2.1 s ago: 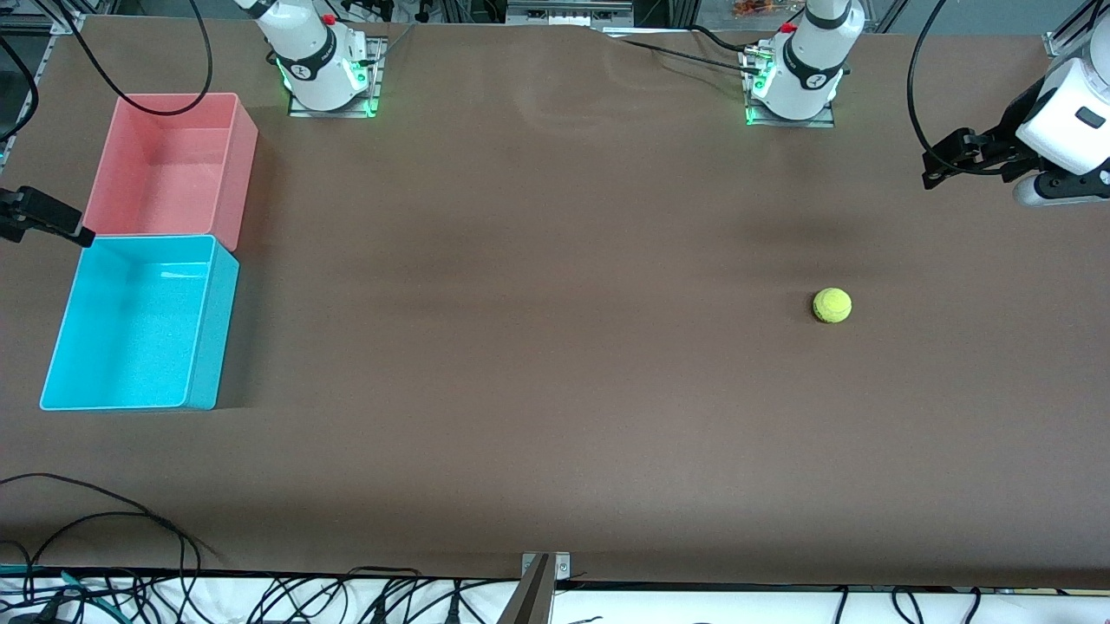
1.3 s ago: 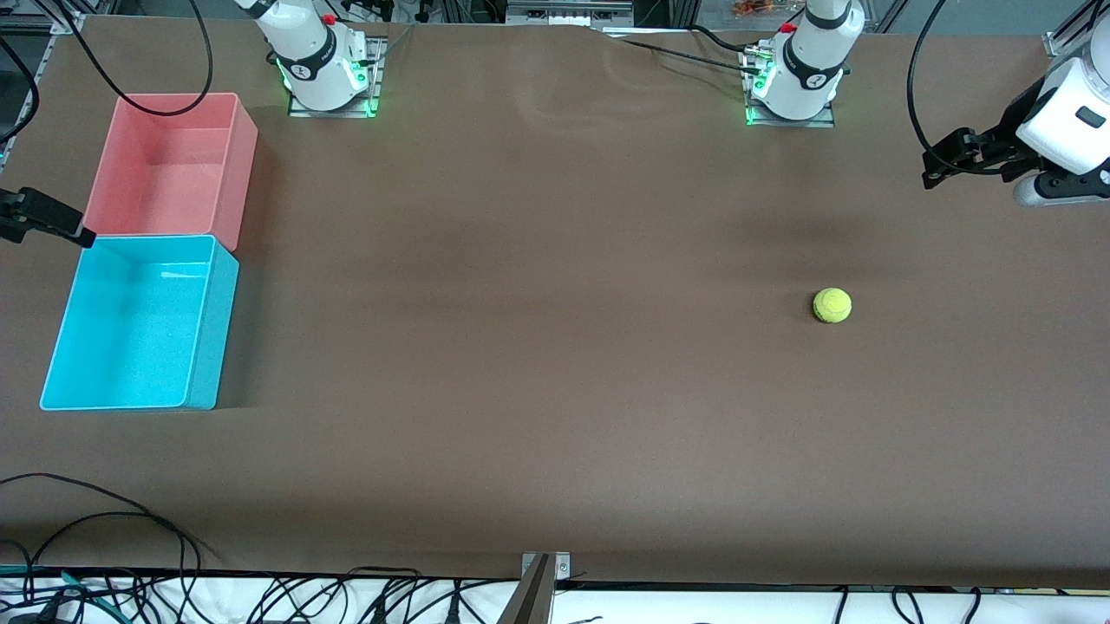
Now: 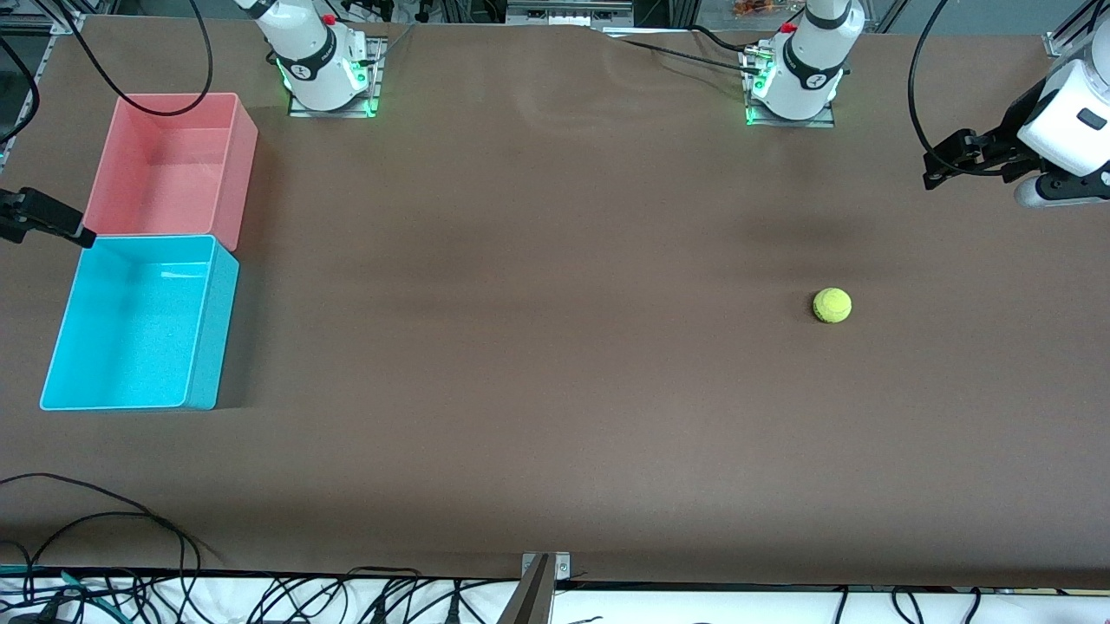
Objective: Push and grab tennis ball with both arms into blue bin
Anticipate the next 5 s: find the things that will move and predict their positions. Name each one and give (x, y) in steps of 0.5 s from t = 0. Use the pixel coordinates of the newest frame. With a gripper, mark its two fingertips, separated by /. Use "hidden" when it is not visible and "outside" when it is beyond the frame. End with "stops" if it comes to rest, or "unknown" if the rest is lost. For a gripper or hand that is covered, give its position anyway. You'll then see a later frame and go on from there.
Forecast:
robot's left gripper: (929, 179)/(1000, 172) (919, 203)/(986, 196) (900, 226)/(962, 219) (896, 241)/(956, 236) (878, 261)/(933, 257) (861, 266)/(911, 263) (855, 258)/(898, 272) (879, 264)/(884, 268) (883, 281)/(883, 281) (873, 290)/(873, 290) (871, 294)/(871, 295)

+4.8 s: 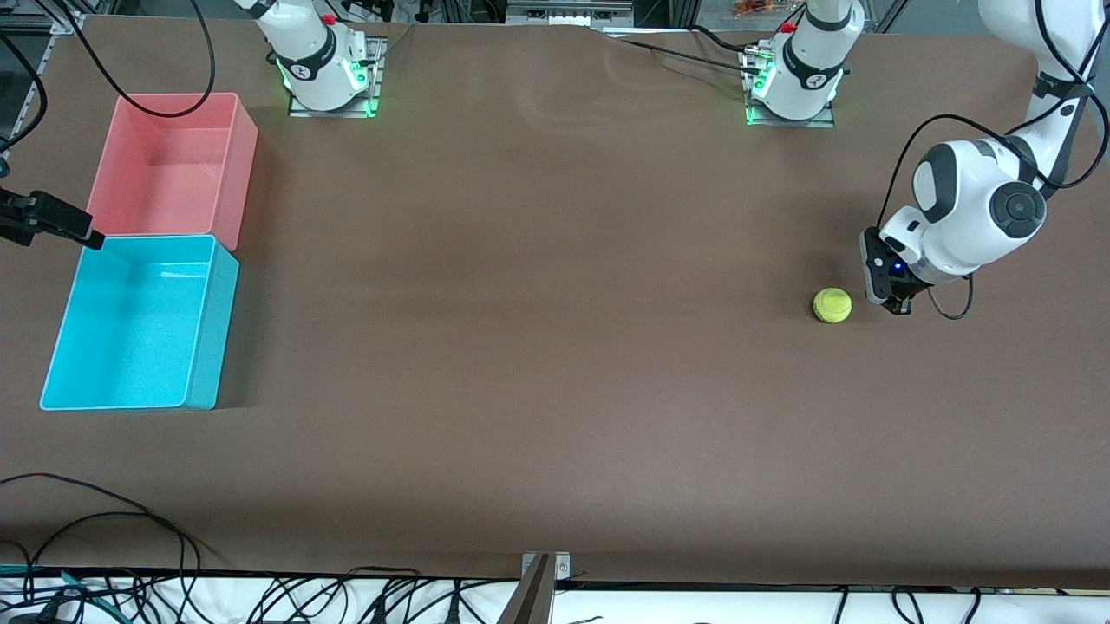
yellow tennis ball: (832, 305) (832, 305) (832, 305) (832, 305) (832, 305) (832, 305) (793, 307) (716, 311) (638, 315) (551, 322) (454, 331)
robot's left gripper: (872, 293)/(872, 293) (869, 297)/(869, 297) (867, 299)/(867, 299) (855, 300)/(856, 300) (857, 304)/(857, 304) (862, 312)/(862, 313) (862, 314)/(862, 314) (804, 316)/(804, 316) (803, 316)/(805, 319) (851, 289)/(868, 318) (868, 276)/(898, 318)
robot's right gripper: (33, 239)/(98, 243) (33, 239)/(98, 243) (33, 240)/(98, 243) (34, 240)/(99, 244) (34, 240)/(99, 244) (34, 240)/(98, 244) (35, 241)/(99, 244) (36, 241)/(101, 245) (37, 241)/(101, 245) (40, 242)/(104, 245) (76, 254)/(139, 254)

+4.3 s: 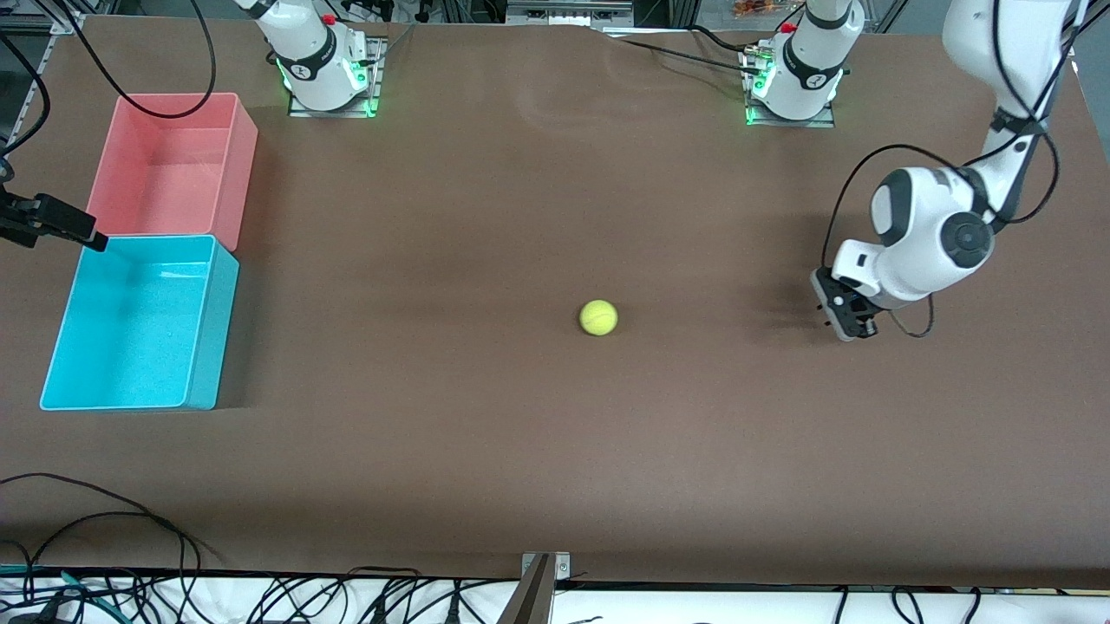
yellow tennis ball: (598, 317) (501, 326) (404, 336) (329, 341) (270, 341) (245, 341) stops
robot's left gripper: (825, 305)/(832, 319) (856, 278)/(882, 318) (892, 268)/(928, 311) (904, 262)/(944, 304) (932, 233)/(978, 279) (959, 203)/(1013, 250) (972, 163)/(1038, 199) (947, 147)/(1019, 167) (923, 154)/(996, 163) (930, 168)/(1003, 174) (932, 169)/(1005, 175)
robot's right gripper: (37, 241)/(101, 245) (70, 252)/(134, 253) (78, 255)/(142, 254) (88, 262)/(151, 251) (158, 244)/(212, 220) (181, 252)/(231, 217) (192, 277)/(229, 230) (199, 310)/(226, 259) (209, 325)/(231, 276) (224, 334)/(239, 287) (234, 350)/(247, 306)

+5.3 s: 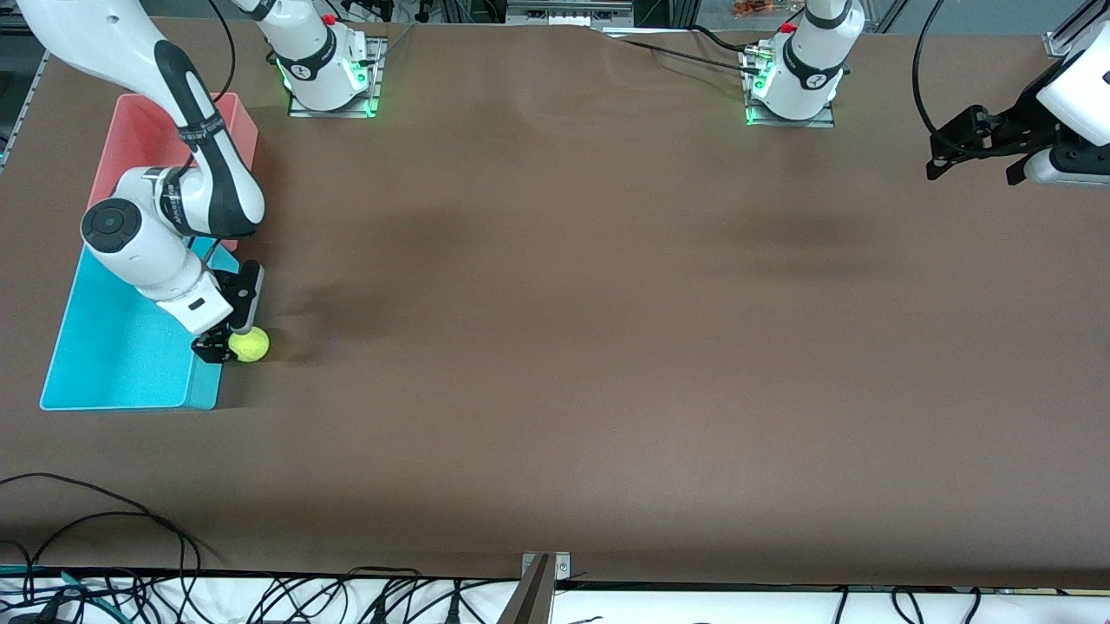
yellow tennis ball: (248, 343) (248, 343) (250, 345) (250, 347) (250, 348) (249, 349) (248, 350) (243, 346) (223, 334) (194, 323) (165, 313)
robot's right gripper: (231, 356)/(242, 313) (235, 362)/(245, 319) (241, 365)/(250, 322) (244, 370)/(252, 329) (245, 372)/(253, 331) (245, 373)/(252, 335) (245, 370)/(251, 341) (242, 367)/(247, 337) (221, 356)/(226, 321) (140, 335)/(151, 300) (133, 324)/(143, 291)

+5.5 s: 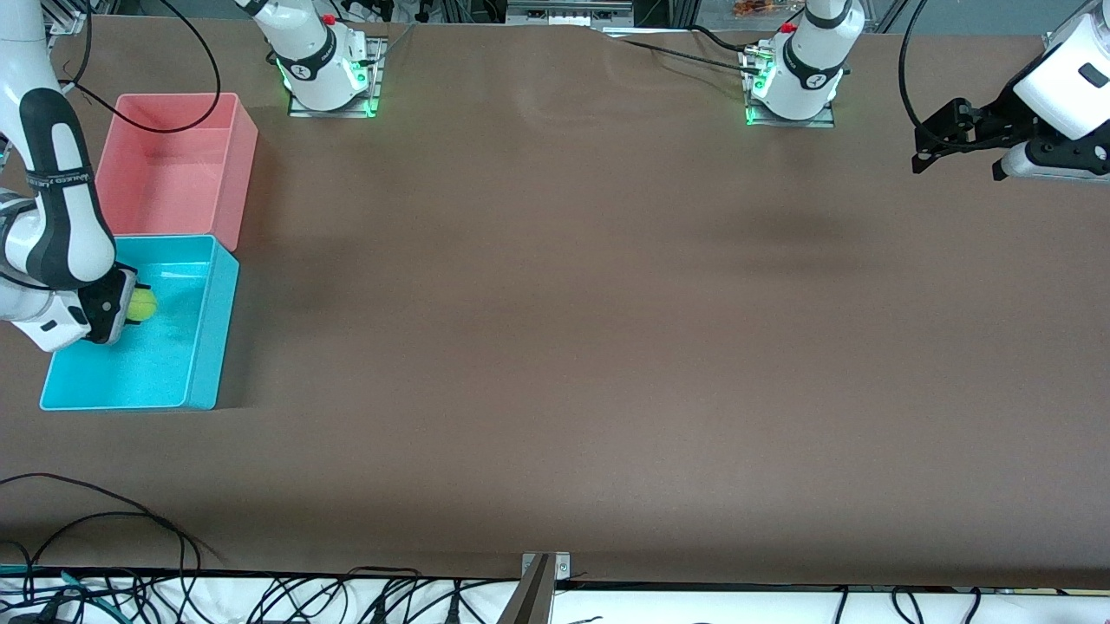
yellow tennis ball: (137, 303) (144, 300) (148, 296) (145, 291) (145, 288) (149, 285) stops
robot's right gripper: (135, 320)/(144, 288) (144, 315)/(152, 285) (148, 311)/(155, 280) (143, 307)/(151, 276) (144, 304)/(152, 273) (140, 308)/(151, 266) (133, 311)/(144, 268) (116, 308)/(126, 263) (99, 312)/(113, 265) (45, 322)/(75, 272) (15, 298)/(61, 258)

